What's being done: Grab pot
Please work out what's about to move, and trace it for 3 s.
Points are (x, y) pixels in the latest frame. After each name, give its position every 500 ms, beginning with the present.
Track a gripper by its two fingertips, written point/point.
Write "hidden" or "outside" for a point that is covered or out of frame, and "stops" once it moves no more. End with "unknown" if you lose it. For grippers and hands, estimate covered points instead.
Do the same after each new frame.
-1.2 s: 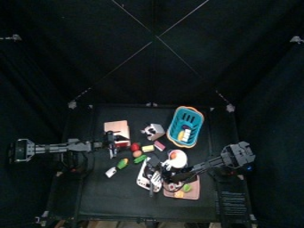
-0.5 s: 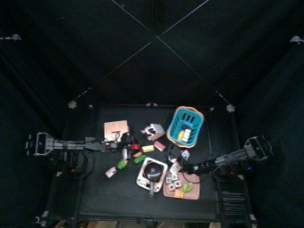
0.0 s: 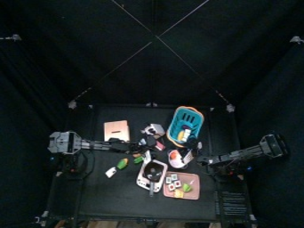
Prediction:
left gripper: (154, 159)/(157, 154) (165, 163)/(171, 159) (166, 163)/(172, 159) stops
right gripper: (181, 162)/(181, 158) (190, 158)/(189, 153) stops

